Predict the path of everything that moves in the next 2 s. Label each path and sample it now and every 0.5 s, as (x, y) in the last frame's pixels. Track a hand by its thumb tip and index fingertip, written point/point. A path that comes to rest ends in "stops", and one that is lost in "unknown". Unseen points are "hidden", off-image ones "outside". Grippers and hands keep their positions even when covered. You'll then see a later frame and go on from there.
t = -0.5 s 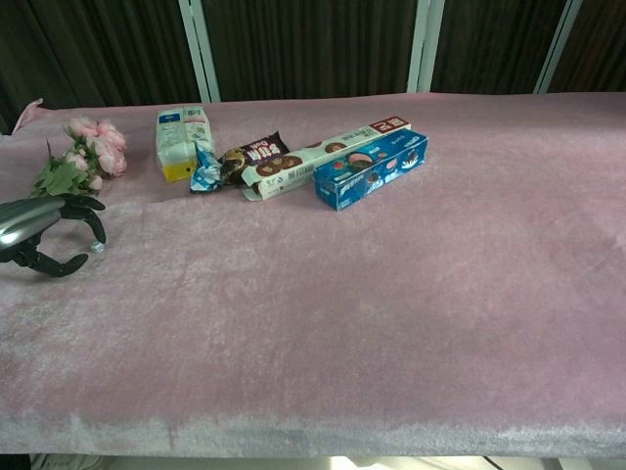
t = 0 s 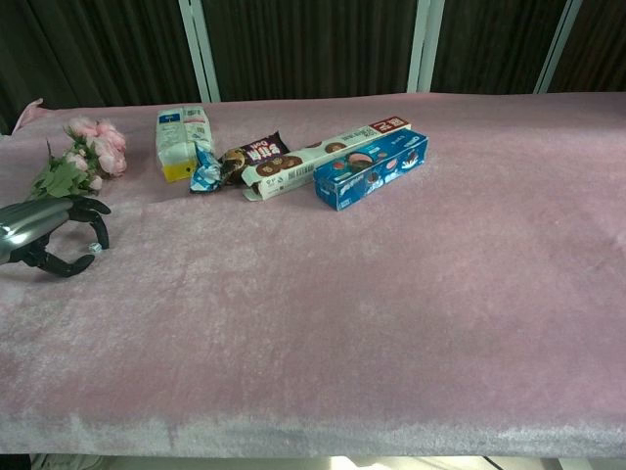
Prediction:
small white and blue wrapped candy: (96, 248) (93, 249) (85, 247) (104, 227) (101, 269)
robot hand: (93, 257)/(106, 247) (90, 254)/(101, 247) (87, 250)/(95, 246) (104, 231)/(113, 226) (101, 235)/(131, 157)

